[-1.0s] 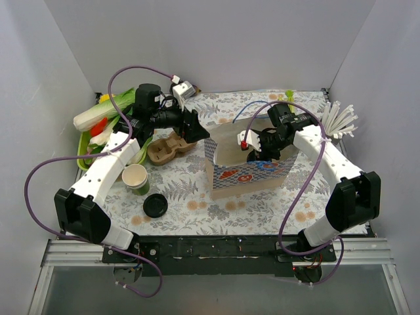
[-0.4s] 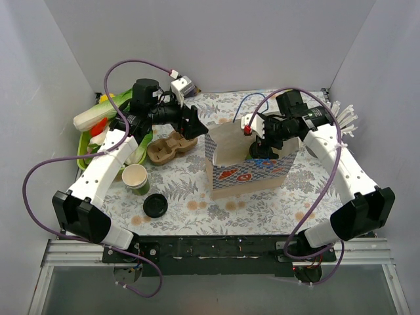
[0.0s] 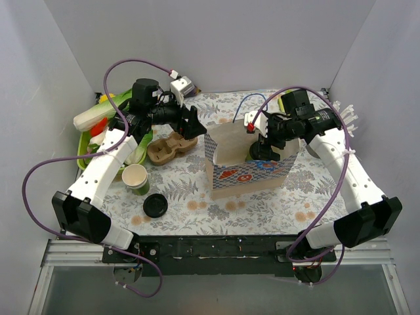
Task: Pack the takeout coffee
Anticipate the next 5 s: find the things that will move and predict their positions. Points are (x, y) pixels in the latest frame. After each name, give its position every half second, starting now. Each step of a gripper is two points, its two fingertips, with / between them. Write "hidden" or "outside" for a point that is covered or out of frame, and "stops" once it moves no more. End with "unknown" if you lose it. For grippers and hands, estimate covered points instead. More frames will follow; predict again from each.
robot's left gripper: (194, 116)/(207, 130) (192, 119)/(206, 132) (192, 120)/(205, 133) (192, 120)/(205, 134) (151, 94)/(173, 103) (130, 112)/(150, 115) (154, 118)/(170, 123) (174, 125)/(187, 132) (175, 128)/(188, 135) stops
robot's right gripper: (259, 156)/(261, 132) (257, 149)/(262, 125) (256, 147)/(262, 123) (256, 147)/(261, 122) (251, 115)/(263, 90) (259, 98)/(278, 76) (296, 83)/(317, 73) (330, 105)/(343, 102) (318, 124)/(333, 118) (319, 127)/(323, 125) (333, 102)/(333, 102)

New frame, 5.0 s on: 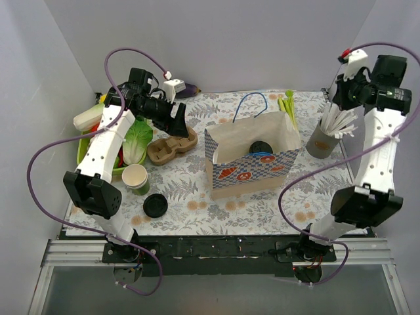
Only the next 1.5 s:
white wrapped straw: (334, 114) (311, 80) (292, 115) hidden
robot's right gripper: (334, 99)/(334, 99) (326, 68)/(326, 68) (308, 96)/(308, 96) (310, 86)/(333, 81)

